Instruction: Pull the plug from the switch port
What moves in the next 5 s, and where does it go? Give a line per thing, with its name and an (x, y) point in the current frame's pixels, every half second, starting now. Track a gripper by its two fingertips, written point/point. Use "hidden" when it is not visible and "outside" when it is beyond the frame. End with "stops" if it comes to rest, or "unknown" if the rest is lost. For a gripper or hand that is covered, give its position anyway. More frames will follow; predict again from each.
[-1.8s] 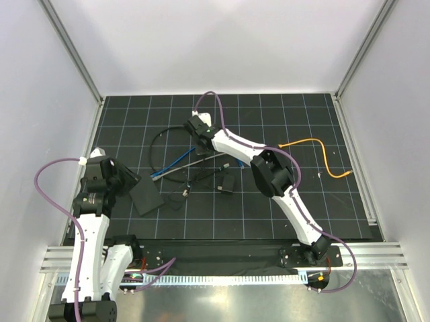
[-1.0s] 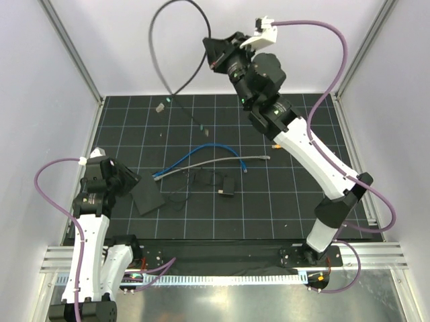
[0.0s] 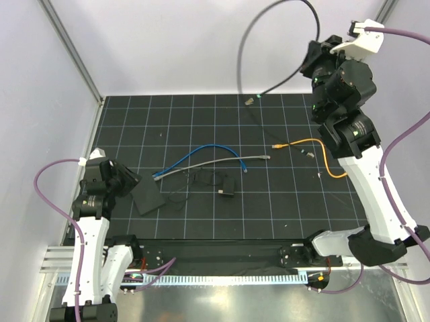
black ethernet cable: (279, 70) (304, 99) (293, 130) stops
left gripper: (141, 178)/(137, 182) (142, 178)/(138, 182) (143, 178)/(138, 182) (144, 177)/(137, 182) (144, 175)/(132, 184) (142, 178)/(128, 190) stops
right gripper: (302, 67)/(304, 72) (326, 91)/(329, 95) (322, 121)/(326, 125) (303, 123)/(313, 133) (229, 112)/(227, 129) (172, 161)/(171, 174) (158, 165)/(166, 176) (154, 174)/(161, 181) (152, 176)/(157, 182) stops

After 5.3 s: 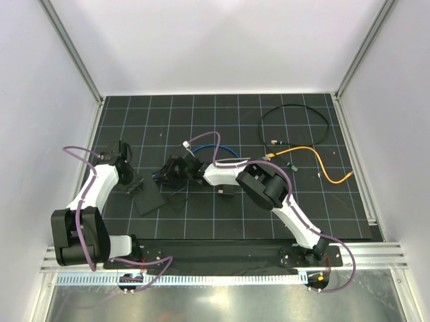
grey ethernet cable: (211, 163) (211, 163) (211, 163) (211, 162) (212, 158) (217, 156) (212, 159) stops
black network switch: (146, 195) (146, 195) (146, 195) (147, 194) (150, 190) (155, 183) (151, 193) stops
left gripper: (143, 180)/(128, 193) (143, 180)/(128, 193) (143, 180)/(128, 193) (142, 184)/(127, 199) (139, 185)/(125, 201) (137, 183)/(124, 202) (142, 179)/(130, 196) stops
right gripper: (153, 176)/(156, 180) (153, 176)/(156, 180) (154, 177)/(156, 180) (153, 176)/(155, 179) (157, 173)/(159, 175) (162, 168)/(164, 171) (157, 175)/(159, 178) (159, 175)/(161, 179) (164, 173)/(165, 178) (161, 173)/(162, 178) (154, 176)/(157, 180)

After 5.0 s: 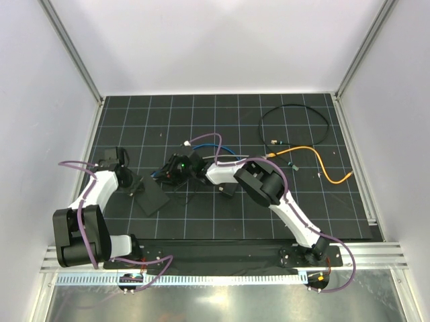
grey ethernet cable: (210, 160) (209, 159) (209, 156) (203, 153) (191, 150) (188, 133) (204, 97) (281, 109) (316, 118) (301, 114) (298, 120)
left gripper: (142, 178)/(130, 195) (142, 178)/(130, 195) (142, 179)/(130, 195) (142, 178)/(130, 192) (141, 175)/(129, 186) (141, 174)/(131, 182) (142, 174)/(134, 181) (142, 174)/(135, 181) (142, 175)/(135, 181) (142, 175)/(134, 181) (141, 177)/(128, 187)
right gripper: (154, 176)/(157, 180) (153, 176)/(155, 180) (156, 174)/(158, 177) (155, 171)/(156, 175) (149, 170)/(150, 173) (146, 152)/(146, 155) (156, 120)/(157, 123) (233, 113)/(235, 116) (272, 117)/(274, 120) (259, 127)/(262, 129) (244, 127)/(248, 138)

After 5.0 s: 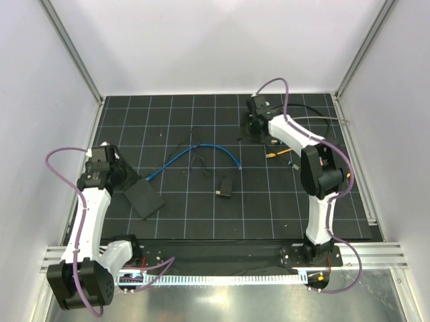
blue ethernet cable: (196, 156) (196, 156) (196, 156) (196, 156) (196, 156) (196, 156) (196, 156) (197, 154) (203, 143) (178, 149) (177, 130)
left gripper: (141, 177)/(128, 188) (138, 180)/(124, 196) (140, 185)/(127, 202) (141, 188)/(128, 205) (141, 188)/(128, 205) (141, 188)/(128, 205) (141, 188)/(128, 205) (140, 188)/(128, 205) (141, 188)/(128, 204) (143, 186)/(130, 200) (147, 182)/(133, 194)
right gripper: (243, 127)/(247, 139) (167, 158)/(167, 168) (155, 169)/(163, 178) (146, 177)/(153, 183) (147, 177)/(151, 182) (147, 177)/(150, 181) (147, 177)/(150, 180) (149, 175)/(151, 179) (160, 169)/(162, 172) (144, 181)/(145, 185) (144, 160)/(145, 164)

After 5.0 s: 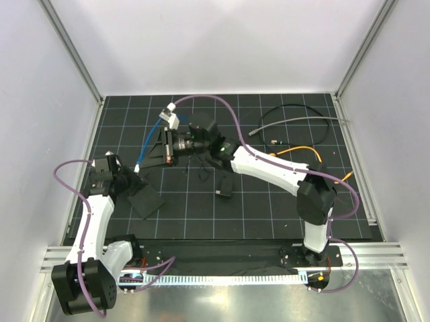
blue ethernet cable: (172, 133) (272, 81) (289, 114) (288, 119) stops
left gripper: (146, 182)/(133, 195) (148, 181)/(136, 192) (149, 181)/(136, 192) (149, 181)/(136, 192) (150, 179)/(135, 191) (144, 181)/(129, 195) (142, 184)/(128, 201) (142, 186)/(129, 204) stops
right gripper: (140, 163)/(140, 167) (226, 108)/(228, 111) (251, 131)/(254, 134) (250, 131)/(257, 137) (241, 127)/(254, 135) (181, 145)/(184, 153) (153, 161)/(162, 167) (148, 164)/(158, 169) (145, 172)/(152, 177) (143, 174)/(149, 178) (144, 174)/(147, 177)

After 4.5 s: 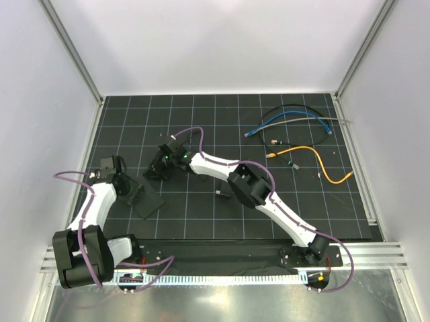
black network switch: (144, 197) (144, 197) (144, 197) (144, 195) (146, 194) (150, 188) (151, 188) (151, 187) (151, 187) (152, 186) (153, 183)
left gripper: (142, 185)/(130, 204) (140, 184)/(131, 202) (140, 183)/(131, 202) (138, 183)/(130, 203) (138, 181)/(130, 202) (137, 180)/(127, 198) (138, 174)/(127, 191) (139, 169)/(128, 184) (137, 168)/(128, 185) (136, 168)/(128, 186) (132, 168)/(124, 185)
right gripper: (143, 174)/(148, 178) (144, 174)/(147, 177) (145, 174)/(148, 177) (145, 172)/(147, 175) (147, 170)/(149, 173) (152, 166)/(154, 169) (152, 165)/(154, 168) (151, 165)/(153, 168) (152, 165)/(154, 168) (154, 163)/(155, 165) (155, 160)/(156, 163)

